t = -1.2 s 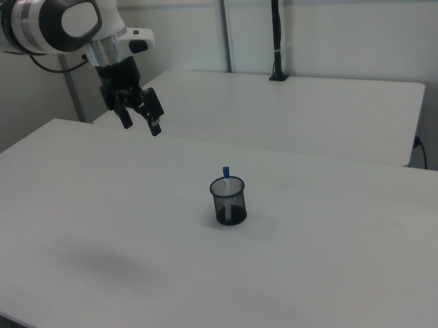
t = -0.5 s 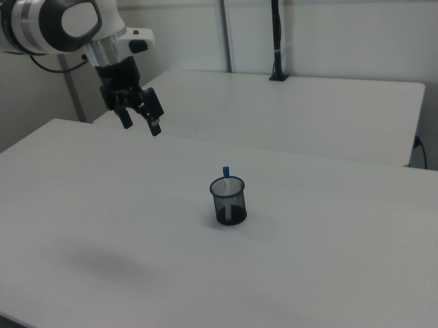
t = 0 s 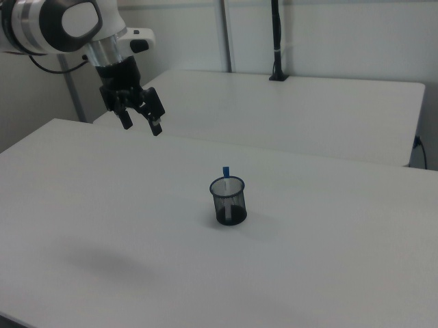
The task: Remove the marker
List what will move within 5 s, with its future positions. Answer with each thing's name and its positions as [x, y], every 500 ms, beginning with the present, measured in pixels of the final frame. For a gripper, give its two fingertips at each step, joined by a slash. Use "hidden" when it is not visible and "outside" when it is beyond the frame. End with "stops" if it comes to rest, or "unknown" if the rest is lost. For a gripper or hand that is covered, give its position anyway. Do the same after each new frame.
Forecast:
blue and white marker: [227, 194] [227, 194] [227, 194] [227, 194] [227, 194] [227, 194] [227, 190] [193, 190] [157, 190] [124, 191] [121, 205]
gripper: [158, 133]/[131, 128] [200, 134]/[166, 138] [242, 142]/[211, 146] [244, 162]/[219, 163] [242, 171]/[219, 170] [234, 172]/[228, 172] [233, 168]/[228, 168] [221, 132]/[215, 132] [167, 130]/[162, 129] [140, 177]/[137, 175] [135, 204]/[132, 202]

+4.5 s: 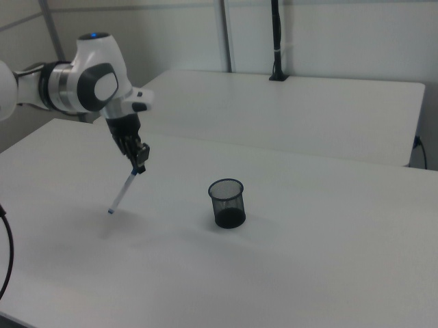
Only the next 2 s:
blue and white marker: [124, 190] [121, 204] [118, 218] [119, 225] [122, 228]
gripper: [142, 174]/[138, 171] [135, 202]/[132, 201] [142, 197]/[128, 191] [143, 156]/[127, 147] [144, 134]/[127, 125]

